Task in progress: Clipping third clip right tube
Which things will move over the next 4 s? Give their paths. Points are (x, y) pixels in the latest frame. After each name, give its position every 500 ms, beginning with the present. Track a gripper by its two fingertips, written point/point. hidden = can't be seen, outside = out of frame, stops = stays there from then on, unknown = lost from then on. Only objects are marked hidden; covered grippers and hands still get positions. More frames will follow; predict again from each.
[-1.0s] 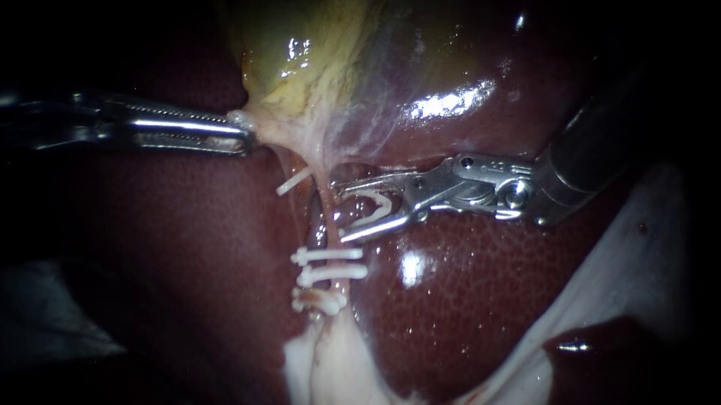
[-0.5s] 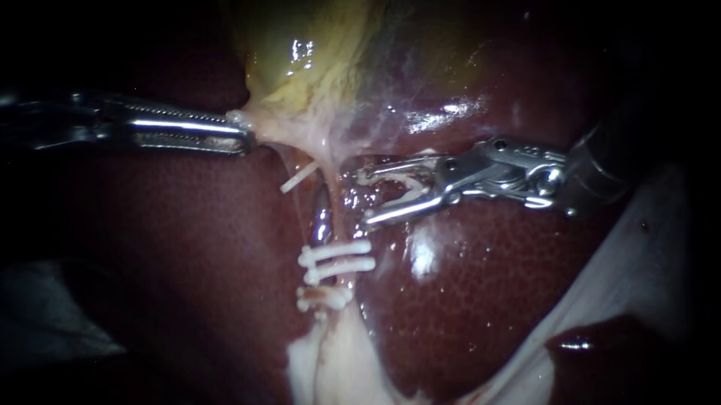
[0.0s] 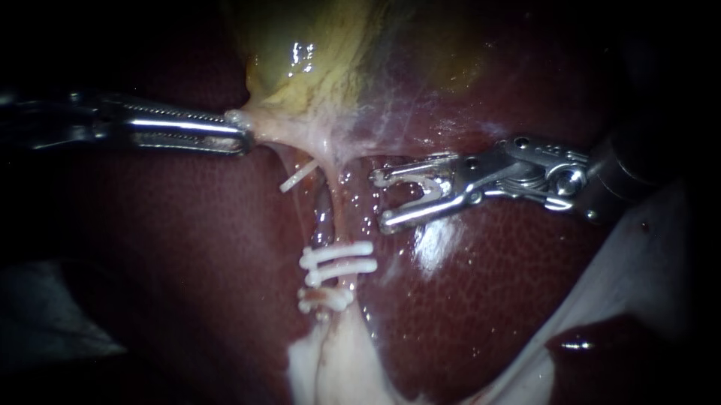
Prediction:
white surgical clip: (411, 195) (397, 209) (368, 214) (340, 218) (326, 218) (316, 216) (307, 214) (305, 210) (299, 210)
right gripper: (382, 224)/(374, 177) (367, 241)/(359, 194) (337, 244)/(331, 199) (306, 247)/(302, 204) (291, 246)/(287, 203) (279, 244)/(276, 201) (270, 241)/(266, 198) (267, 234)/(262, 197) (257, 223)/(256, 210)

